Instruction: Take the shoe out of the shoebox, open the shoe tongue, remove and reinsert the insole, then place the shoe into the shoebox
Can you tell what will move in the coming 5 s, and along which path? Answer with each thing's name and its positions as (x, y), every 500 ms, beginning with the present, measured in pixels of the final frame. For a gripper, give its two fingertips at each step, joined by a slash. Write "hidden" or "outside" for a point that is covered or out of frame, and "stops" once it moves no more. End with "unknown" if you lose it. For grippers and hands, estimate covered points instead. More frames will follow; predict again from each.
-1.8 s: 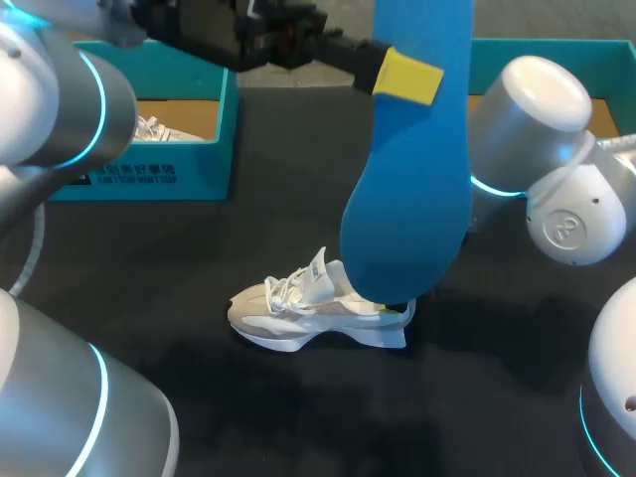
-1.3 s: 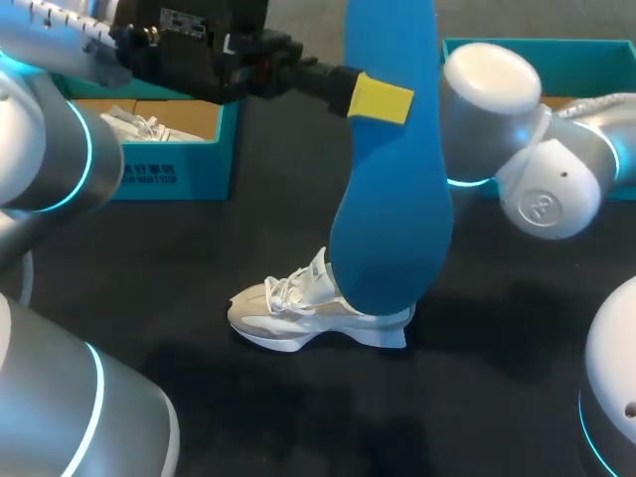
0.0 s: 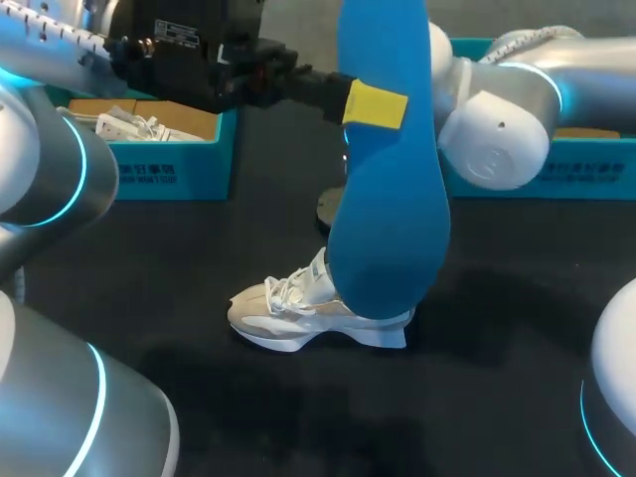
white and beige sneaker: (321, 307) (321, 307) (321, 307) (321, 307) (321, 307) (322, 307) (323, 301) (324, 290) (333, 284) (340, 285) (345, 295)
robot's right gripper: (374, 297)/(377, 251) (355, 288)/(354, 243) (350, 293)/(349, 249) (357, 299)/(357, 255) (366, 296)/(367, 253) (370, 285)/(371, 270) (373, 281)/(373, 279) (379, 283)/(381, 281) (375, 289)/(377, 288) (368, 305)/(371, 304) (372, 324)/(375, 324)

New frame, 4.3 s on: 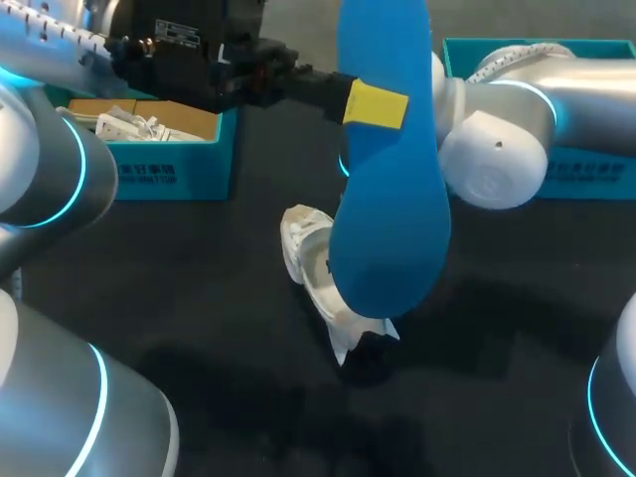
white and beige sneaker: (338, 280) (344, 293) (347, 297) stops
robot's right gripper: (373, 298)/(376, 297) (371, 320)/(374, 320) (375, 328)/(378, 329) (365, 323)/(381, 324) (341, 300)/(396, 299) (364, 282)/(419, 280) (374, 260)/(427, 270) (396, 226)/(441, 250) (399, 207)/(428, 241) (407, 188)/(425, 227) (415, 166)/(426, 210)

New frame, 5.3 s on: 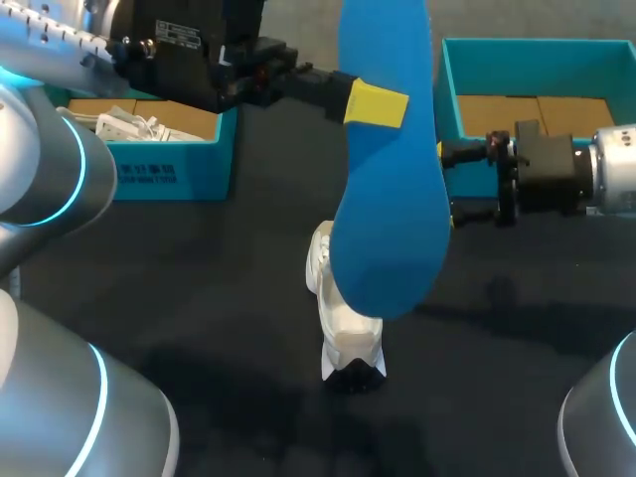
black and blue insole: (389, 148) (339, 96) (332, 79) (324, 86) (316, 119) (309, 151) (301, 184) (301, 197) (300, 204) (304, 205) (307, 202)
robot's left gripper: (404, 108)/(403, 110) (347, 81)/(345, 84) (340, 74)/(338, 79) (332, 85)/(331, 91) (324, 125)/(323, 129) (318, 175)/(317, 179) (305, 196)/(305, 199) (308, 229)/(308, 231) (299, 234)/(299, 235) (307, 232)/(307, 233) (310, 224)/(311, 225)

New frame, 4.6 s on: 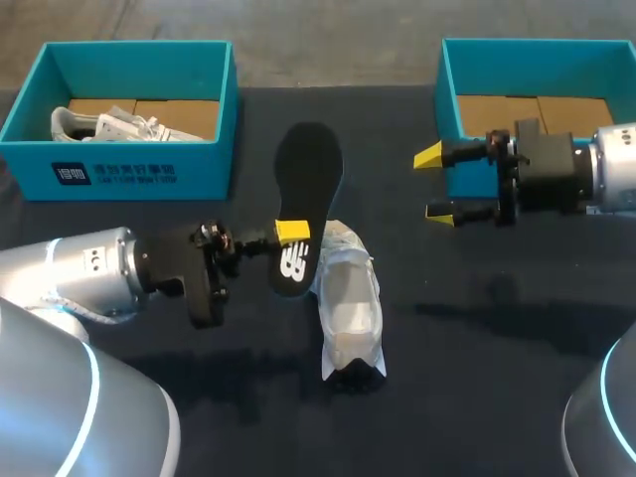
black and blue insole: (305, 206) (307, 201) (307, 202) (307, 202) (307, 203) (306, 200) (305, 197) (303, 196) (306, 201) (315, 209) (324, 217)
robot's left gripper: (308, 230)/(308, 231) (310, 223)/(311, 225) (310, 224)/(310, 225) (310, 223)/(310, 225) (309, 224)/(310, 225) (310, 223)/(310, 224) (309, 223)/(310, 224) (309, 224)/(309, 226) (299, 214)/(302, 232) (271, 201)/(272, 225) (234, 166)/(223, 196)
robot's right gripper: (414, 165)/(425, 209) (406, 164)/(417, 205) (363, 156)/(375, 195) (326, 159)/(339, 189) (312, 162)/(322, 182) (311, 163)/(318, 176) (317, 165)/(321, 172) (318, 172)/(319, 174) (319, 176)/(320, 178) (327, 183)/(328, 185) (335, 194)/(336, 195)

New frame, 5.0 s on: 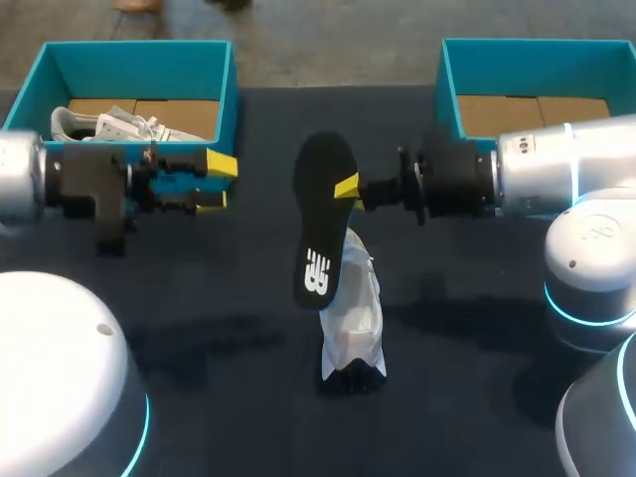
black and blue insole: (324, 217) (319, 225) stops
robot's left gripper: (234, 166)/(223, 196) (241, 130)/(209, 161) (262, 99)/(213, 123) (308, 114)/(249, 125) (330, 110)/(266, 112) (316, 115)/(253, 127) (283, 129)/(236, 146) (246, 140)/(221, 162) (221, 164)/(220, 191) (228, 163)/(240, 193) (223, 163)/(237, 197)
robot's right gripper: (335, 194)/(336, 195) (330, 201)/(331, 203) stops

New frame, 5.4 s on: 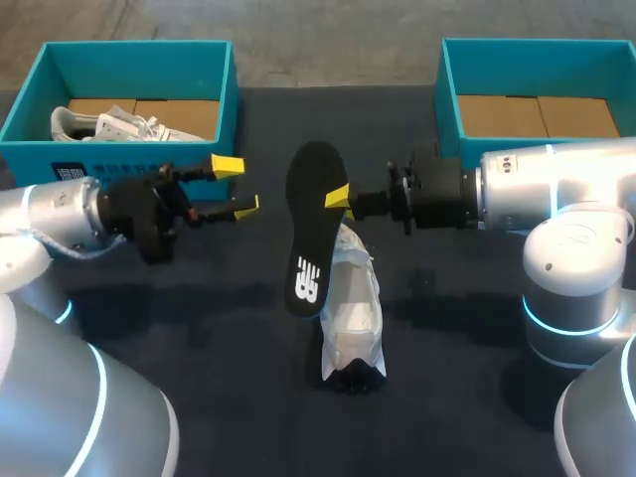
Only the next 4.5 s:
black and blue insole: (315, 227) (315, 227) (315, 226) (316, 226) (316, 226) (319, 229) (322, 232) (314, 271) (311, 307) (313, 350)
robot's left gripper: (245, 166)/(258, 199) (283, 173)/(293, 200) (305, 181)/(310, 200) (315, 185)/(318, 198) (319, 190)/(320, 192) (326, 190)/(327, 192) (324, 196)/(325, 198) (316, 233)/(317, 235) (316, 267)/(317, 270) (314, 310)/(315, 313)
robot's right gripper: (326, 203)/(327, 204) (326, 203)/(327, 204) (326, 203)/(327, 204) (326, 203)/(327, 204) (327, 203)/(327, 204) (322, 192)/(332, 215) (336, 188)/(354, 224) (363, 206)/(388, 240) (377, 237)/(408, 270) (391, 272)/(425, 306)

